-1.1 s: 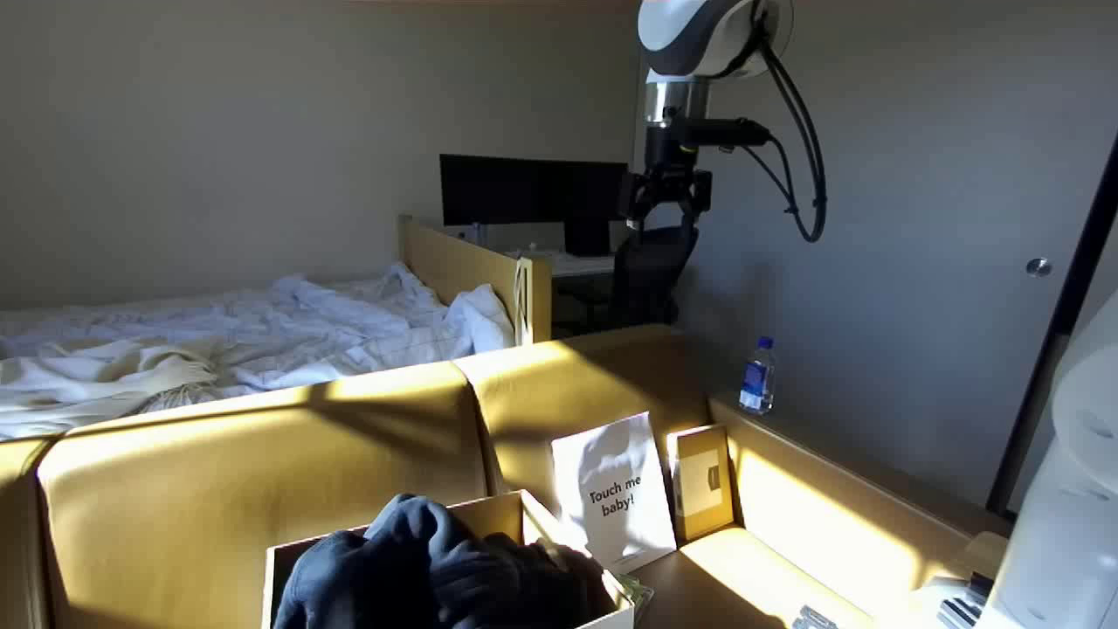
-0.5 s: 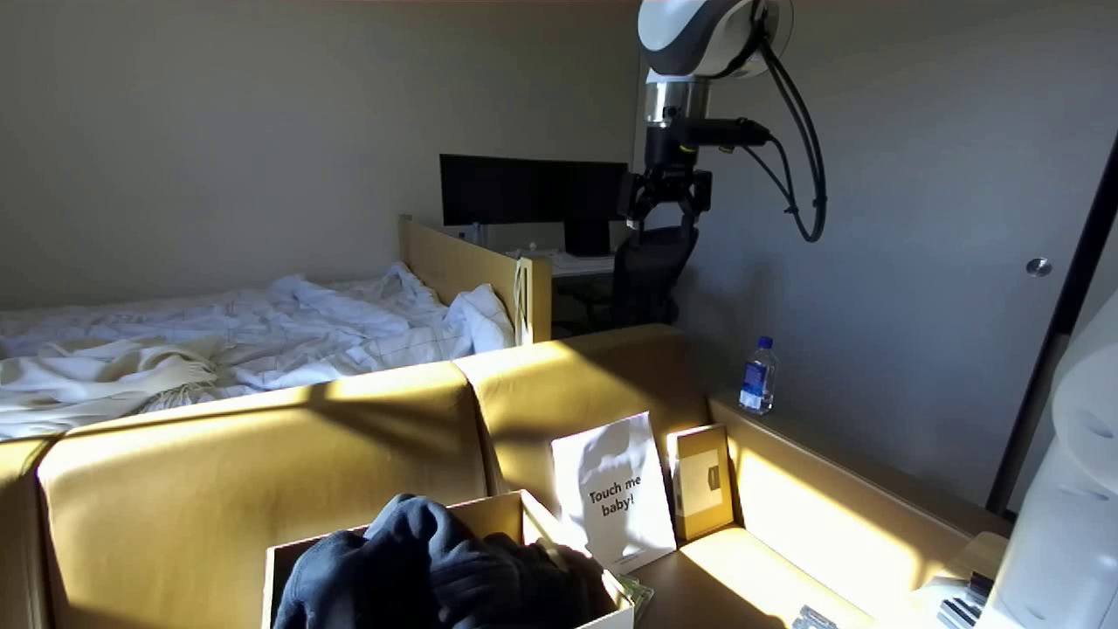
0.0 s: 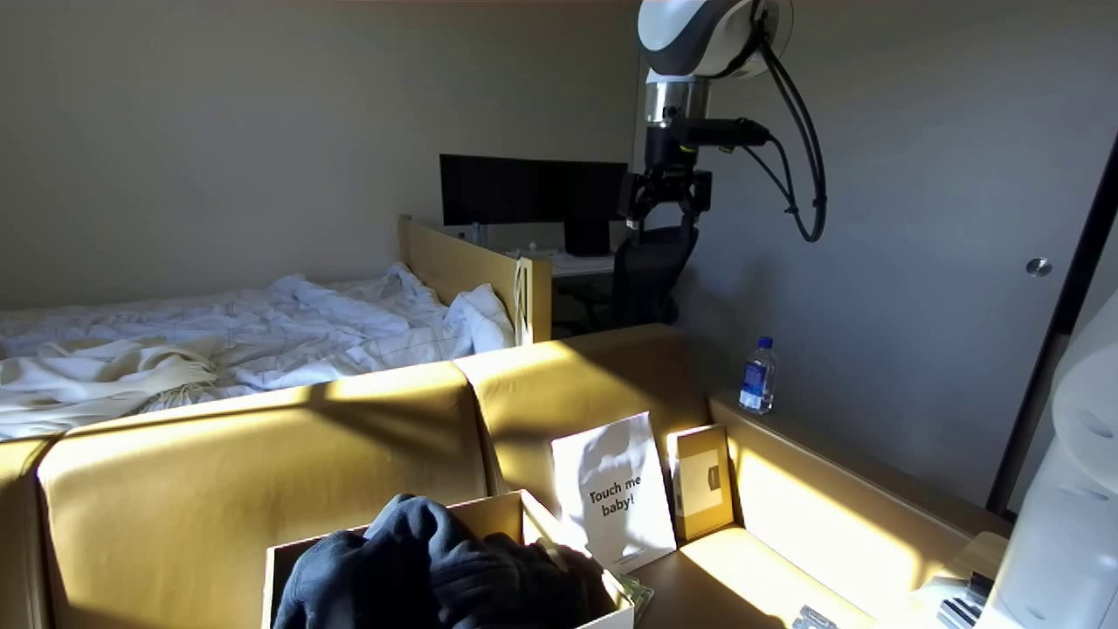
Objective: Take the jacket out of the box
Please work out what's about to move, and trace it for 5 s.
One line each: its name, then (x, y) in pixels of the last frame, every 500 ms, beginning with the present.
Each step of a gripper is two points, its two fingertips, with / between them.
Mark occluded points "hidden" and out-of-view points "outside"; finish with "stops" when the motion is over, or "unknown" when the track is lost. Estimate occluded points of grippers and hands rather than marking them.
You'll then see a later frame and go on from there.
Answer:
dark blue jacket: (437, 580) (437, 580) (437, 580) (437, 580) (437, 580) (437, 580) (438, 587) (440, 595) (438, 599) (421, 591) (424, 527)
gripper: (684, 240)/(638, 246) (676, 258)/(630, 261) (639, 335)/(590, 343) (507, 362)/(444, 378) (464, 423)/(392, 458) (462, 518)/(392, 569) (432, 560)/(371, 622) (461, 577)/(423, 627) (465, 621)/outside (418, 599)/(410, 604) (386, 456)/(379, 461)

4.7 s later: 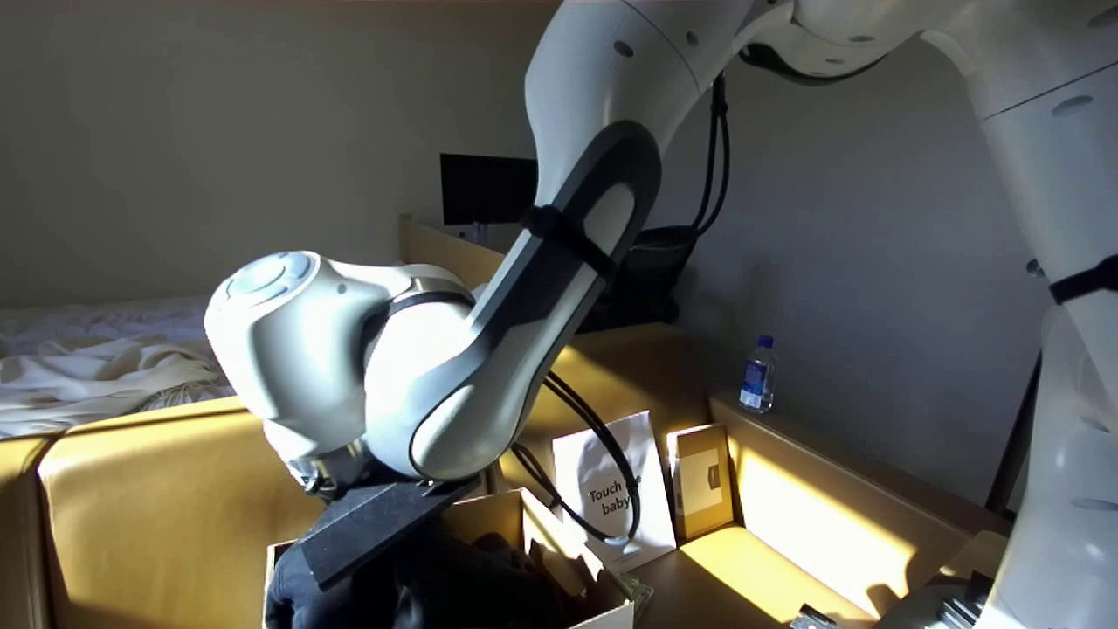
dark blue jacket: (416, 589) (428, 496) (441, 404) (488, 305) (603, 209) (712, 234) (792, 272) (713, 406) (758, 508) (778, 500) (729, 512)
gripper: (401, 542)/(393, 547) (387, 414)/(380, 419) (408, 242)/(401, 245) (487, 95)/(480, 98) (630, 10)/(623, 12) outside (785, 120)/(779, 122) (731, 264)/(725, 265) (802, 402)/(795, 403) (803, 373)/(797, 373) (725, 388)/(720, 388)

